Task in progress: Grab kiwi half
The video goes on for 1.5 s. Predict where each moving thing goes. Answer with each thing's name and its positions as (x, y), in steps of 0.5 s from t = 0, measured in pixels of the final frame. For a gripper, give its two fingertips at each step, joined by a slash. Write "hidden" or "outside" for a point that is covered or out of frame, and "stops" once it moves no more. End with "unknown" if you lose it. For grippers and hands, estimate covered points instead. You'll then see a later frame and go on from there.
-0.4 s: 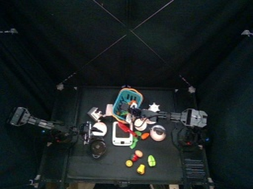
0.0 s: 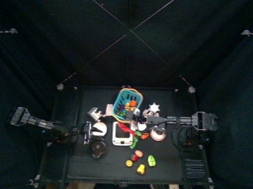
robot's right gripper: (122, 123)/(125, 115) (129, 157)/(127, 148) (128, 168)/(126, 158) (130, 170)/(128, 161)

